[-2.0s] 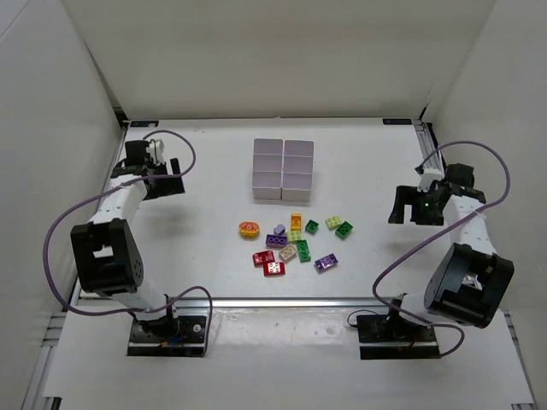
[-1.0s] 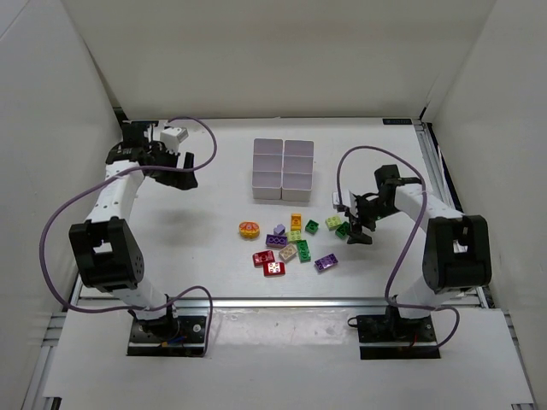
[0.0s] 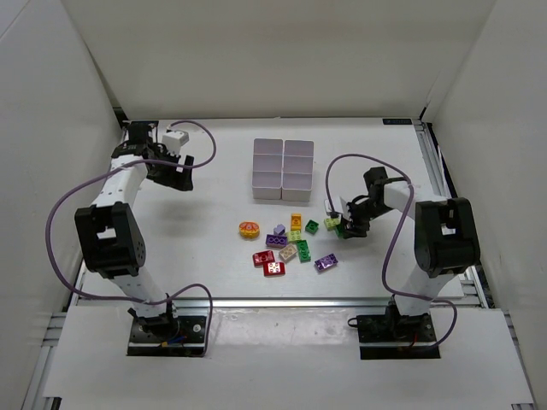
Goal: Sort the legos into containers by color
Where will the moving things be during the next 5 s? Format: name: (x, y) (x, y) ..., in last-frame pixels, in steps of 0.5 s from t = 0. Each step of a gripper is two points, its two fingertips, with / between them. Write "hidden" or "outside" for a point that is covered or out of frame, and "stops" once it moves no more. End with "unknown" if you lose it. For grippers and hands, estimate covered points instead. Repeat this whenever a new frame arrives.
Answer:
dark green brick: (343, 230) (346, 221) (321, 152) (295, 149) (293, 149) hidden hidden hidden hidden hidden hidden
robot's left gripper: (171, 181)/(192, 188) (171, 181)/(192, 188) (172, 177)/(193, 183) (170, 171)/(192, 177) (171, 170)/(192, 176) (172, 171)/(193, 177) (172, 172)/(193, 178) stops
robot's right gripper: (344, 237)/(342, 224) (346, 228)/(345, 219) (319, 156)/(321, 148) (293, 154)/(295, 146) (295, 152)/(297, 144) (293, 157)/(299, 140) (312, 170)/(316, 158) (312, 243)/(318, 227) (309, 231)/(317, 215) (309, 232)/(315, 220) (311, 229)/(314, 222)

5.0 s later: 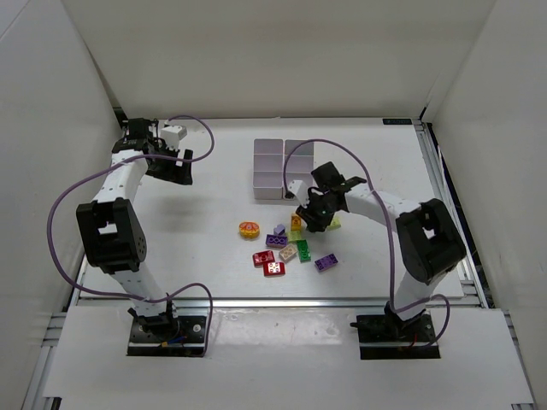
robot's left gripper: (170, 176)/(191, 182) (170, 176)/(192, 182) (170, 174)/(192, 180) (170, 175)/(191, 181) (170, 176)/(192, 182) (170, 176)/(192, 182) (172, 179)/(193, 184) (170, 193)/(192, 199) (167, 192)/(190, 199) (164, 196)/(187, 203) (160, 197)/(183, 204)
robot's right gripper: (311, 229)/(314, 222) (302, 164)/(308, 157) (297, 155)/(303, 150) (297, 147)/(303, 143) (294, 152)/(305, 145) (296, 160)/(305, 148) (309, 252)/(309, 233) (305, 249)/(318, 238) (301, 255)/(314, 244) (300, 258)/(315, 247) (299, 253)/(308, 247)

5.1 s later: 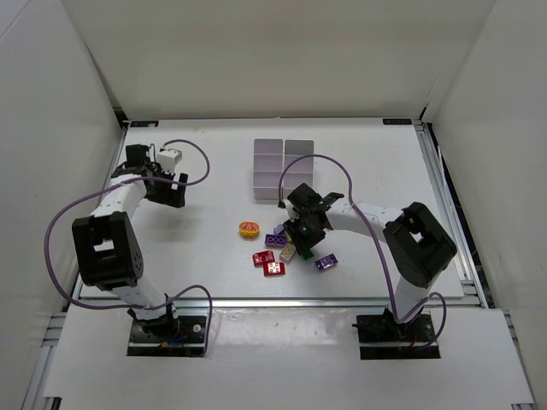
robot's left gripper: (160, 197)/(183, 204) (162, 198)/(184, 204) (162, 187)/(185, 192) (163, 185)/(186, 189) (163, 184)/(186, 189) (163, 185)/(185, 189) (163, 186)/(186, 190) (164, 186)/(187, 190) (203, 191)/(215, 208) (247, 211)/(247, 231) (250, 221)/(247, 240)
robot's right gripper: (299, 253)/(307, 247) (304, 242)/(310, 236) (305, 174)/(312, 168) (302, 135)/(311, 132) (295, 133)/(303, 130) (294, 135)/(302, 132) (292, 136)/(302, 132) (294, 141)/(304, 136) (364, 113)/(379, 112) (418, 152)/(433, 154) (412, 154)/(428, 156)

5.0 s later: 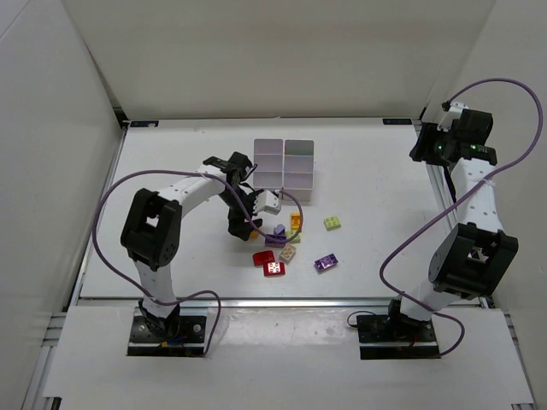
rounded orange brick: (250, 231) (250, 231) (250, 231) (255, 228) (259, 194) (263, 153) (263, 137) (257, 131) (271, 138) hidden hidden
robot's left gripper: (250, 221)/(248, 240) (248, 218)/(247, 235) (246, 224)/(245, 236) (250, 228)/(250, 239) (253, 188)/(258, 194) (257, 163)/(265, 161) (262, 145)/(269, 141) (249, 136)/(258, 140) (260, 137)/(268, 147) (254, 129)/(262, 140) (258, 139)/(265, 150)
robot's right gripper: (412, 153)/(428, 156) (410, 156)/(426, 158) (409, 158)/(425, 161) (408, 159)/(424, 162) (406, 161)/(422, 163) (405, 161)/(421, 164) (405, 162)/(421, 164) (405, 162)/(421, 165) (403, 166)/(419, 168) stops

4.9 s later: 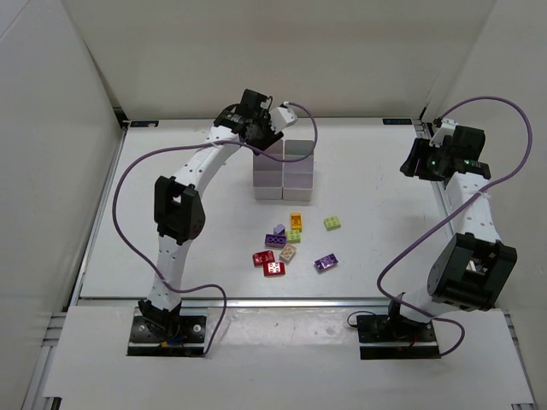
robot's left gripper: (258, 139)/(265, 149) (258, 138)/(266, 151) (260, 136)/(269, 151) (257, 136)/(267, 150) (254, 126)/(265, 141) (249, 117)/(263, 132) (274, 161)/(282, 176) (293, 212)/(301, 224) (293, 217)/(306, 222) (289, 211)/(309, 216) (287, 216)/(306, 220)

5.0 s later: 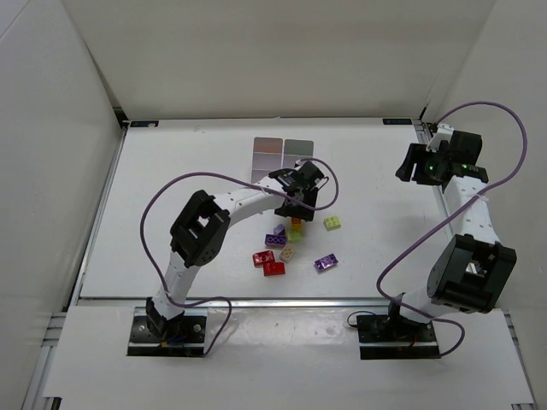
rectangular orange brick: (296, 222) (293, 222) (283, 215) hidden hidden hidden hidden hidden hidden hidden (269, 151)
robot's left gripper: (287, 216)/(306, 220) (290, 222)/(299, 224) (282, 214)/(291, 217) (279, 162)/(288, 169) (255, 136)/(262, 144) (260, 134)/(264, 143) (259, 142)/(262, 151) (266, 131)/(269, 140) (268, 136)/(271, 146) (267, 134)/(272, 148) (244, 116)/(258, 126)
robot's right gripper: (398, 173)/(416, 175) (397, 175)/(415, 178) (391, 175)/(408, 177) (385, 174)/(402, 175) (385, 173)/(403, 174) (386, 173)/(403, 174) (386, 173)/(404, 174) (386, 173)/(404, 174) (387, 173)/(405, 174) (387, 172)/(405, 174) (358, 185)/(373, 178)

